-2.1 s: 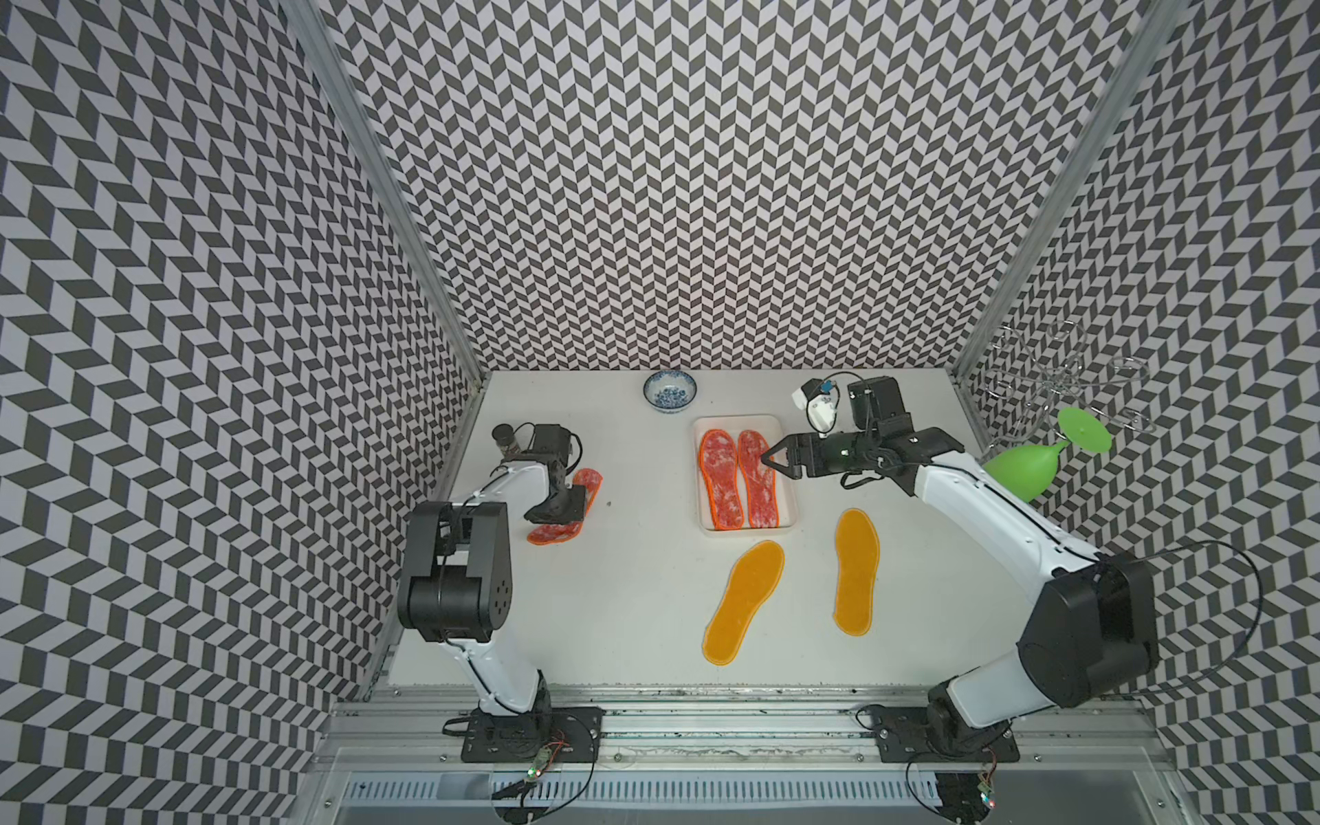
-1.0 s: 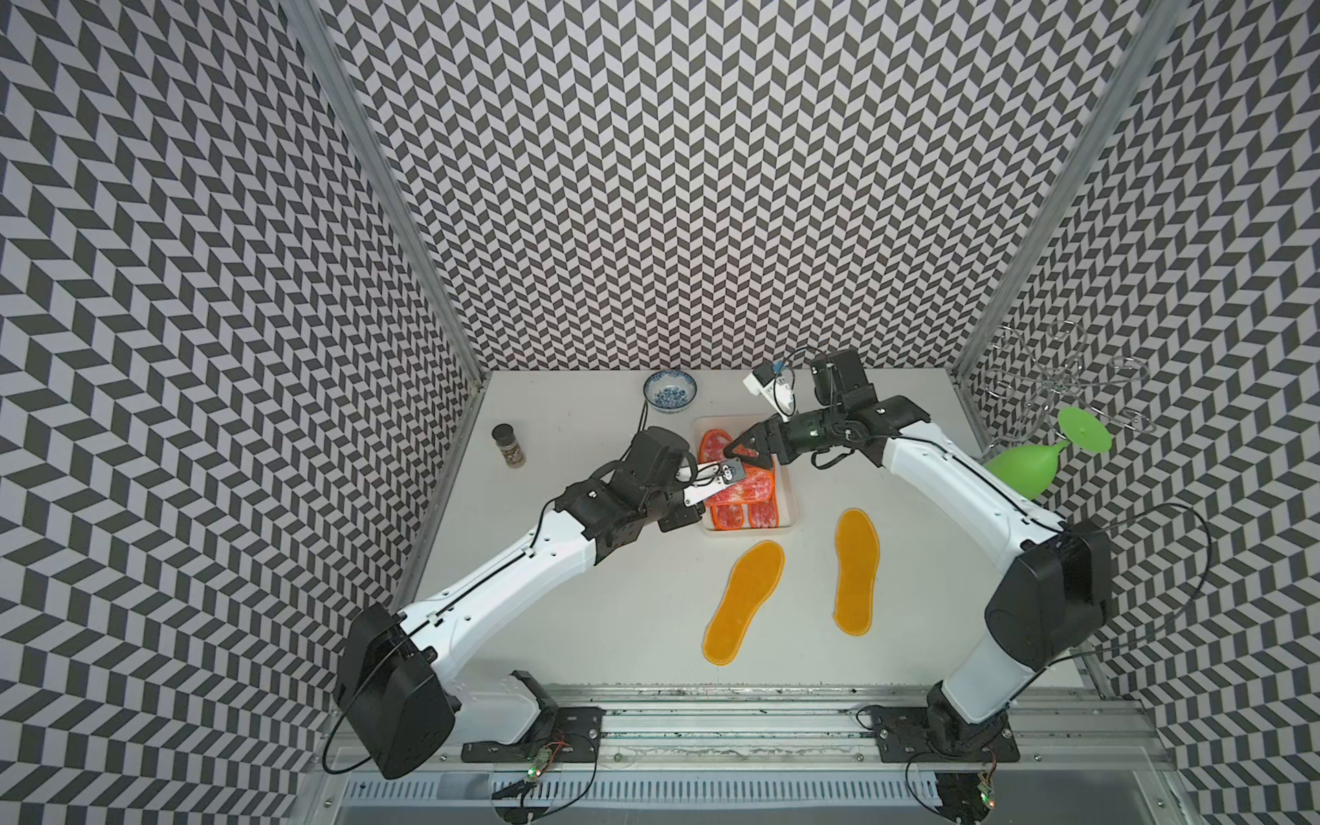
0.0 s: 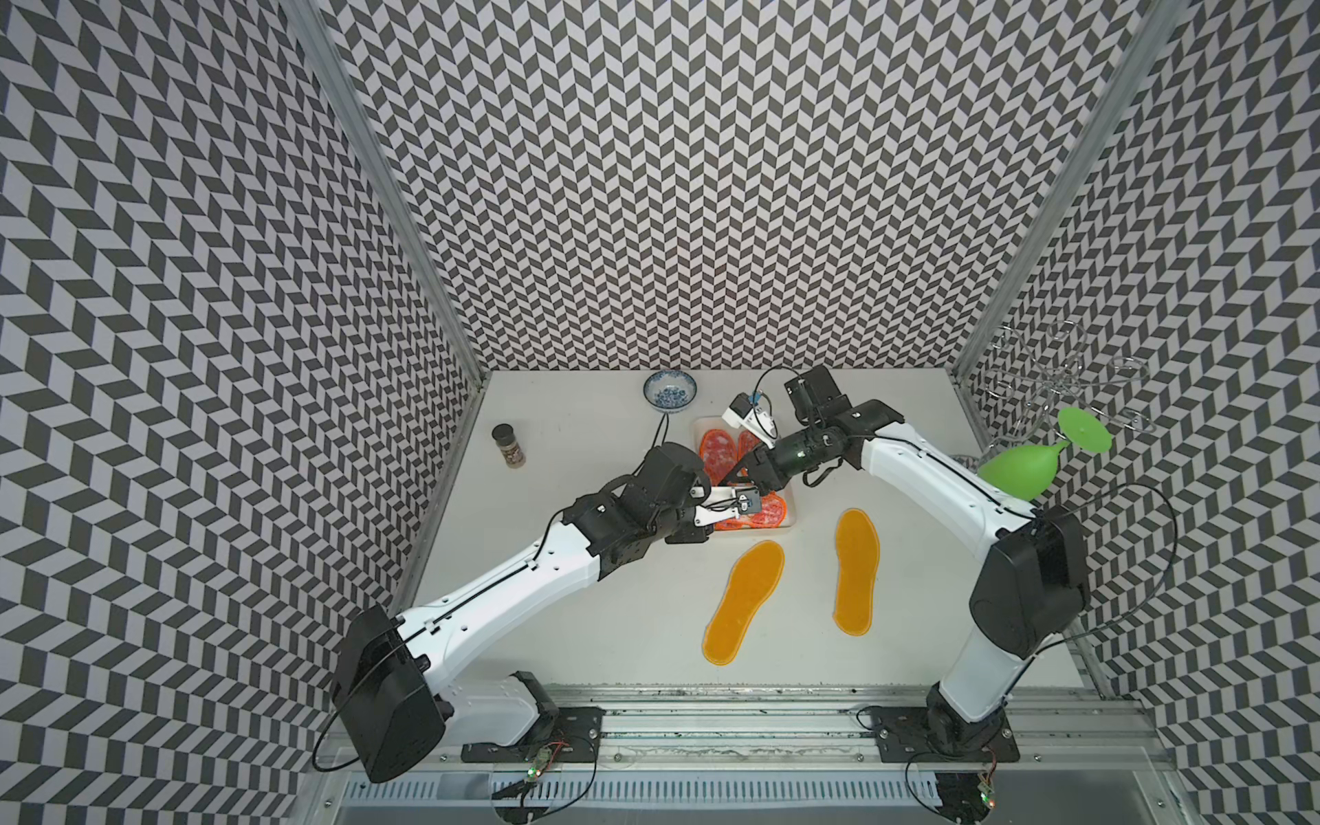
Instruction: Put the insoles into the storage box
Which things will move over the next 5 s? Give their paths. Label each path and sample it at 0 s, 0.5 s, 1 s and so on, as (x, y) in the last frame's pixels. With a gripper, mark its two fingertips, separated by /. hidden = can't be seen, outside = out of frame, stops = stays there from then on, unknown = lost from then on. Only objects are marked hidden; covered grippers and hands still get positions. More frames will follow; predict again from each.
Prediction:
red patterned insole: (734, 503) (734, 503) (734, 485) (731, 431) (729, 413) (731, 405) (730, 402) (726, 402) (738, 448) (753, 456) (761, 468)
robot's left gripper: (709, 490)/(710, 495) (709, 489)/(709, 494) (703, 465)/(712, 497) (663, 417)/(697, 422) (710, 424)/(719, 419) (725, 424)/(729, 421) (727, 418)/(730, 416) (723, 414)/(723, 414) (734, 455)/(735, 455) (749, 454)/(750, 453) (760, 473)/(761, 473)
robot's right gripper: (719, 488)/(728, 480) (721, 501)/(726, 496) (729, 484)/(731, 483) (750, 434)/(750, 434) (752, 426)/(753, 426) (754, 419)/(754, 419) (751, 425)/(751, 425) (757, 428)/(760, 428) (808, 420)/(830, 424) (820, 433)/(844, 439) (818, 435)/(841, 442)

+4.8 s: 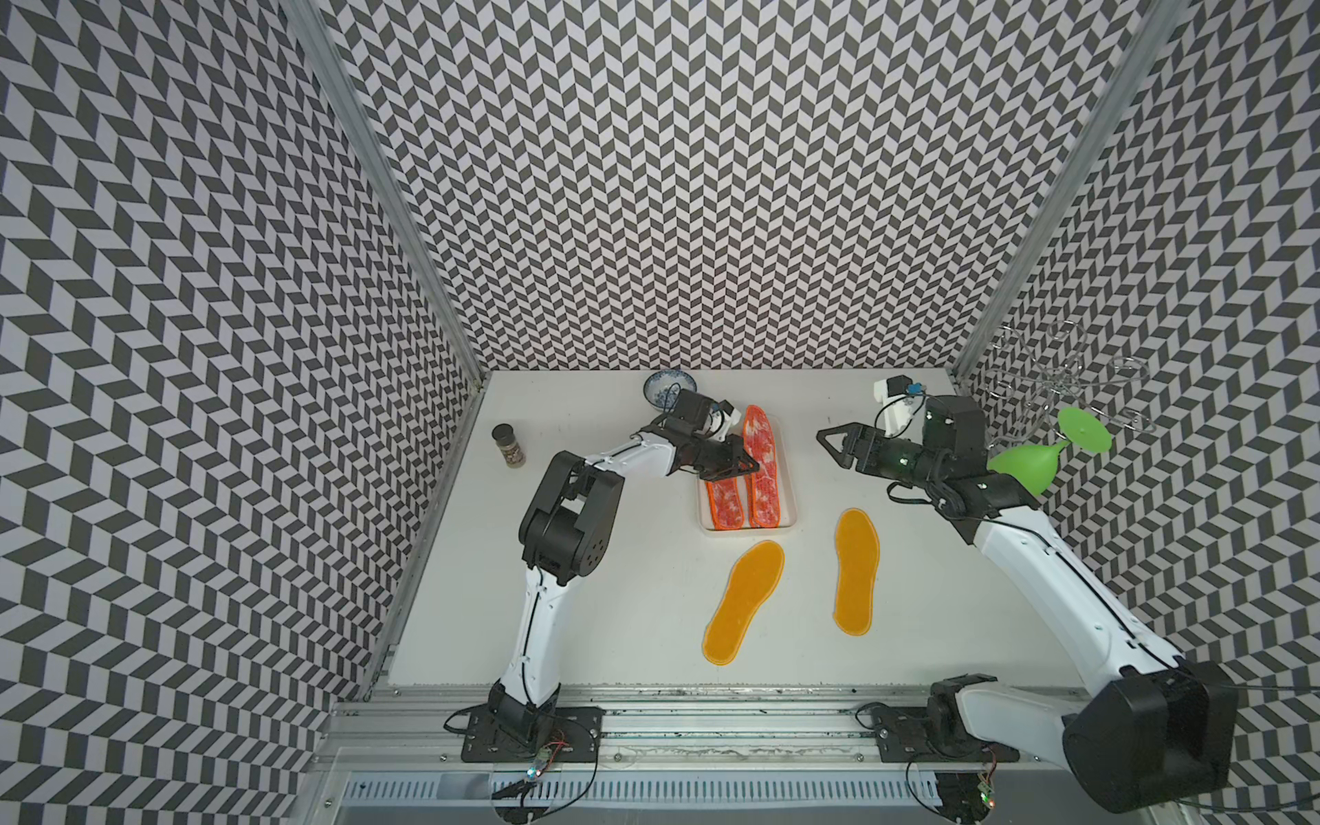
robot's left gripper: (758, 468)/(759, 467) (759, 479)/(760, 478) (754, 484)/(761, 482) (751, 481)/(767, 478) (743, 475)/(768, 473) (738, 468)/(765, 470) (697, 469)/(734, 480) (695, 539)/(737, 556) (684, 563)/(727, 579) (668, 559)/(712, 573) (653, 557)/(699, 567)
robot's right gripper: (819, 434)/(842, 441) (817, 437)/(841, 444) (816, 439)/(840, 446) (816, 439)/(840, 446) (817, 441)/(843, 448) (823, 448)/(851, 456) (825, 467)/(857, 477) (810, 501)/(846, 517) (792, 520)/(828, 543) (769, 551)/(804, 579) (753, 572)/(782, 594)

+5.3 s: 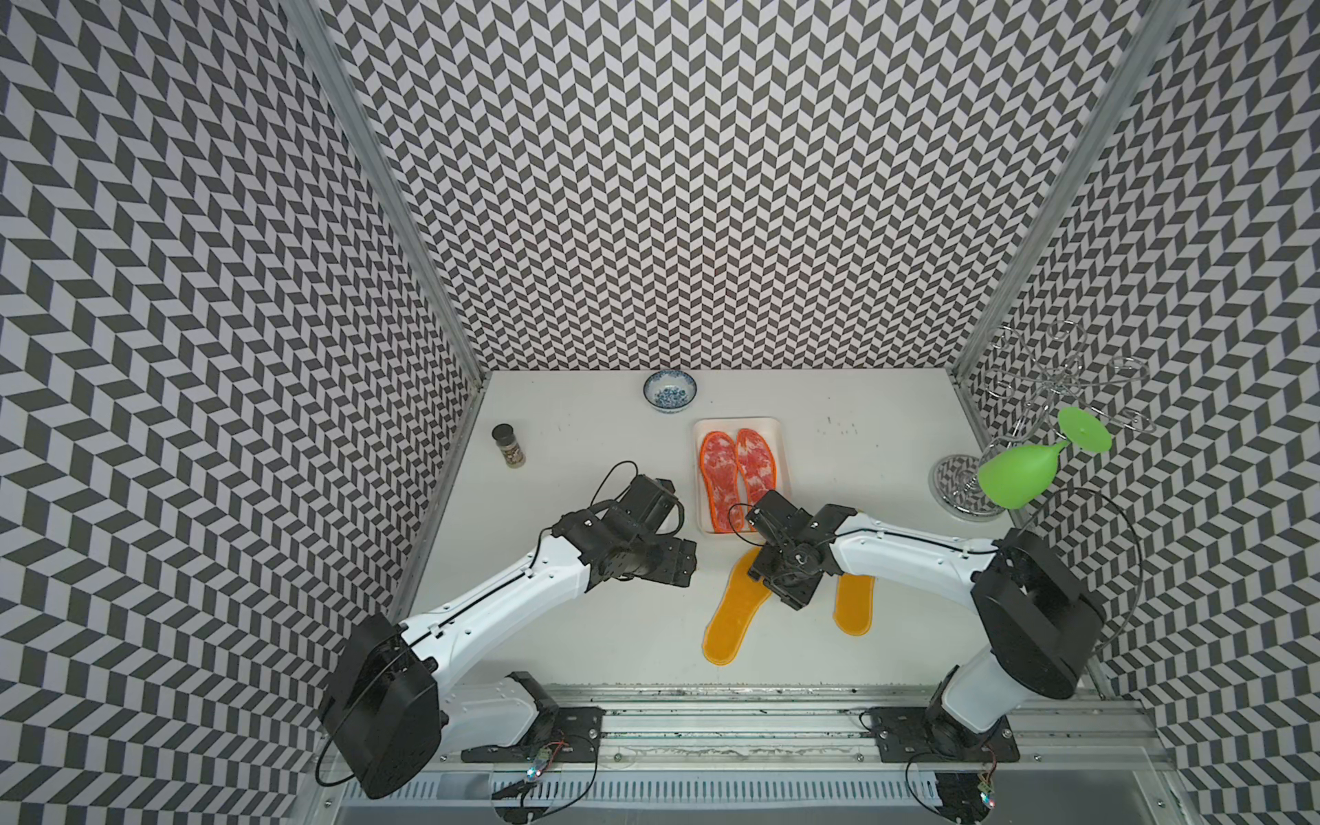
orange insole: (742, 598) (742, 599) (743, 602) (747, 609) (747, 606) (744, 577) (725, 526) (722, 514) (720, 510) (720, 508) (718, 496)
robot's left gripper: (648, 557)/(694, 566) (649, 559)/(694, 568) (649, 563)/(694, 572) (648, 566)/(693, 574) (649, 565)/(694, 573) (653, 535)/(695, 538) (691, 518)/(717, 514) (700, 515)/(718, 513) (698, 505)/(710, 503) (710, 504)/(711, 504) (708, 491)/(708, 491)
robot's right gripper: (755, 578)/(782, 597) (753, 566)/(777, 582) (759, 572)/(780, 585) (771, 580)/(774, 582) (772, 573)/(774, 574) (769, 544)/(771, 545) (752, 486)/(754, 487) (747, 479)/(749, 480) (748, 477)/(750, 478) (744, 474)/(746, 475) (736, 488)/(748, 494)

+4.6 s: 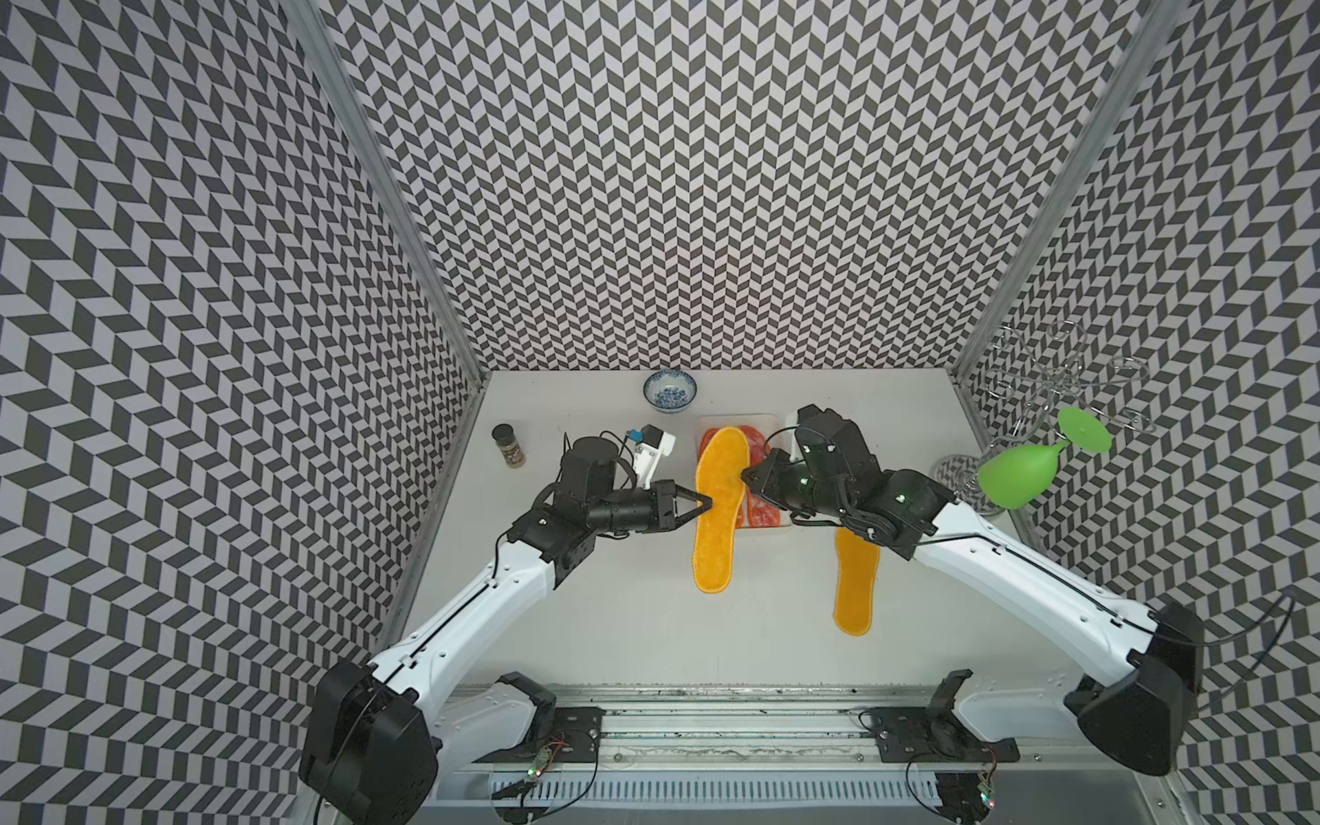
orange insole: (720, 507) (718, 493) (720, 488) (731, 469) (735, 462) (729, 468) (723, 475) stops
robot's left gripper: (710, 504)/(711, 504) (708, 489)/(709, 488) (710, 486)/(710, 486) (690, 491)/(704, 486) (664, 480)/(685, 475) (658, 479)/(679, 473) (659, 483)/(680, 476) (661, 482)/(681, 475) (665, 484)/(685, 478) (688, 493)/(710, 489) (690, 493)/(711, 489)
robot's right gripper: (743, 473)/(746, 475) (732, 494)/(744, 500) (729, 488)/(731, 489) (747, 466)/(748, 467) (732, 460)/(733, 461) (729, 469)/(731, 470) (729, 471)/(732, 474) (731, 458)/(746, 465) (794, 460)/(821, 467) (869, 551)/(905, 564) (863, 549)/(888, 560)

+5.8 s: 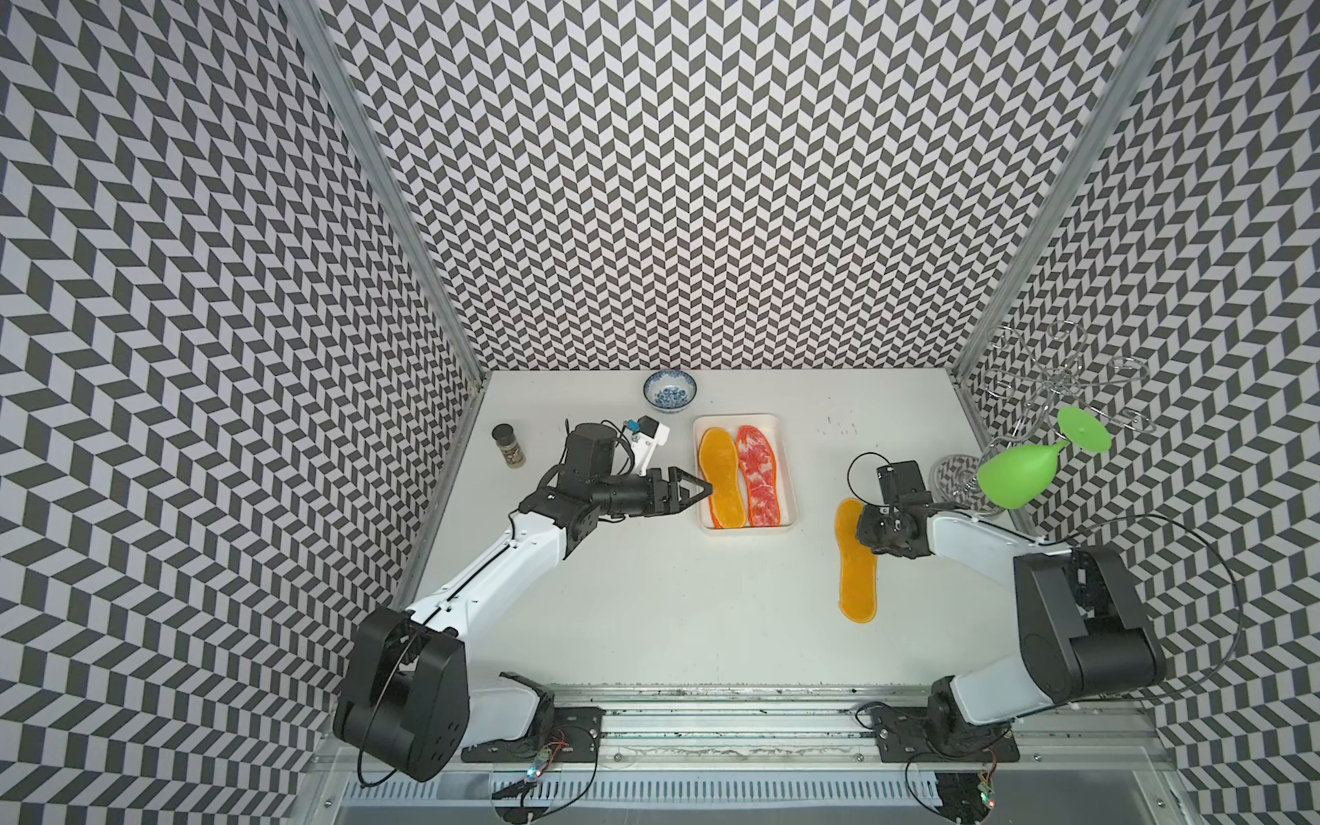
orange insole: (856, 559) (858, 564) (861, 569) (848, 530) (818, 496) (798, 490) (789, 489) (777, 478) (764, 461) (764, 468) (763, 473)
robot's left gripper: (690, 494)/(712, 490) (690, 495)/(712, 491) (689, 500)/(711, 496) (708, 496)/(728, 492) (757, 508)/(778, 505) (772, 492)/(792, 491) (783, 491)/(784, 491) (767, 474)/(768, 474) (761, 454)/(762, 453) (758, 465)/(759, 465) (757, 471)/(758, 470)
robot's right gripper: (863, 538)/(878, 543) (864, 532)/(870, 534) (867, 535)/(869, 536) (864, 495)/(865, 496) (833, 468)/(835, 470) (810, 462)/(811, 463) (808, 460)/(809, 461) (815, 433)/(828, 443) (828, 438)/(852, 447) (832, 441)/(858, 449) (827, 449)/(853, 457)

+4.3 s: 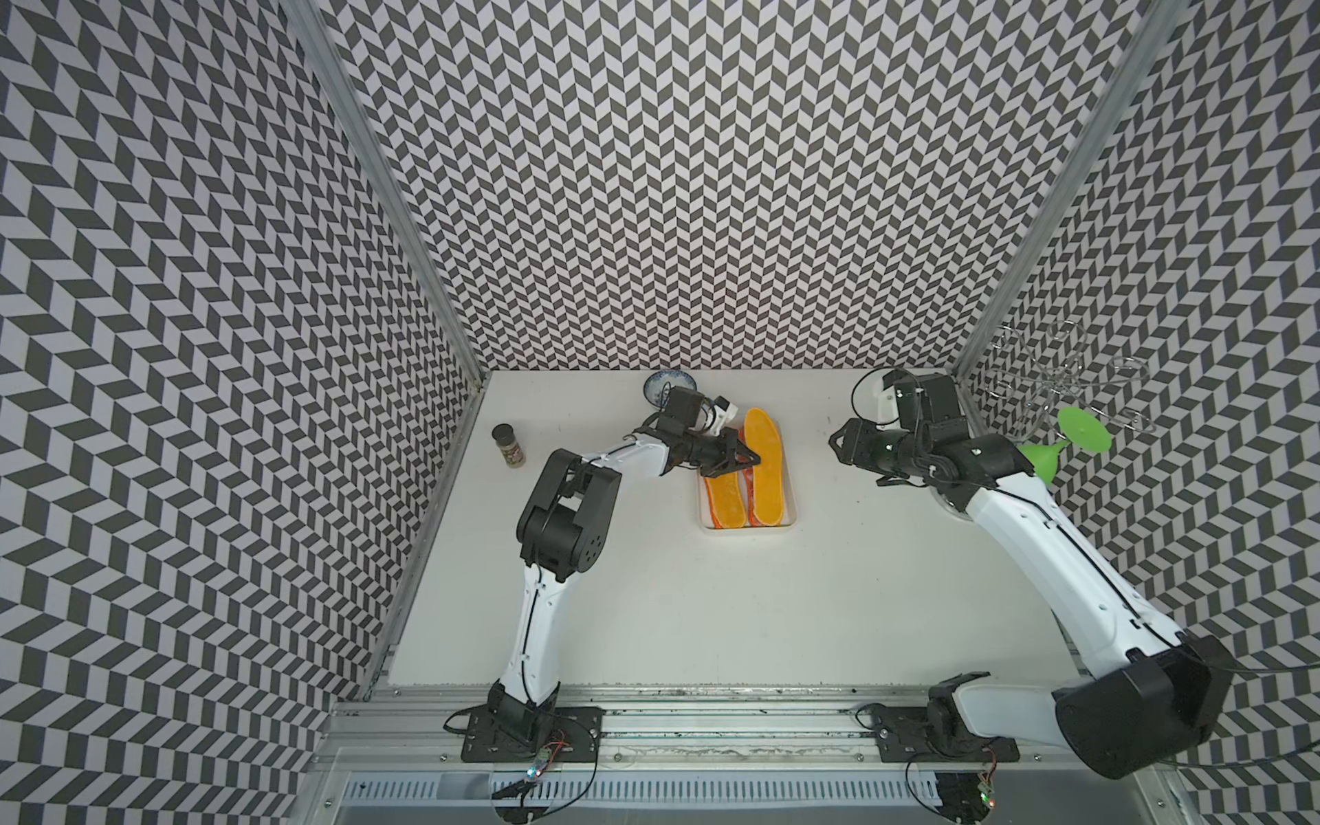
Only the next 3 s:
robot's left gripper: (760, 461)/(760, 460) (758, 469)/(758, 468) (751, 474)/(760, 469) (747, 472)/(767, 465) (736, 471)/(762, 467) (692, 443)/(730, 450) (571, 489)/(618, 496)
robot's right gripper: (830, 440)/(856, 448) (829, 447)/(855, 455) (827, 450)/(853, 458) (827, 448)/(853, 456) (833, 444)/(863, 451) (831, 443)/(861, 445) (861, 465)/(906, 469)

